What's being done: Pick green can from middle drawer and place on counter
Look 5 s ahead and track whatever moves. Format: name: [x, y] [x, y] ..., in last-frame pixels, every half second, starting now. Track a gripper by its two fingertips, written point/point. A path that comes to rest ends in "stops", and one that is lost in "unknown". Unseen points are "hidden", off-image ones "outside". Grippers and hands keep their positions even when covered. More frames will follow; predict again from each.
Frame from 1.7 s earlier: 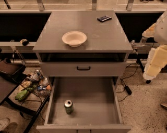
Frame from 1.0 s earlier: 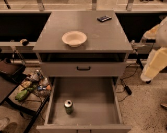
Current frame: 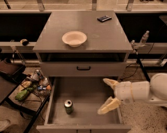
robot gripper: [98, 112]/[104, 79] [89, 107]/[98, 78] [84, 106]/[94, 78] [80, 107]/[90, 80] [76, 109]/[84, 83] [72, 111]/[79, 86] [68, 115]/[73, 90] [63, 118]/[68, 95] [60, 112]/[62, 99] [59, 112]/[62, 99] [61, 111]/[63, 100]

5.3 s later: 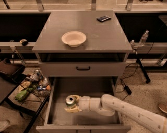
green can: [71, 103] [80, 93] [90, 69] [91, 54] [93, 40] [95, 19] [92, 1] [83, 1] [75, 5] [71, 11] [68, 18]
robot gripper: [65, 109]/[68, 97] [72, 98]/[76, 85] [79, 72]/[87, 60] [81, 54]/[89, 46] [83, 40]/[91, 31] [85, 25]/[93, 17] outside outside [67, 1]/[73, 0] [64, 8]/[70, 5] [61, 16]/[67, 12]

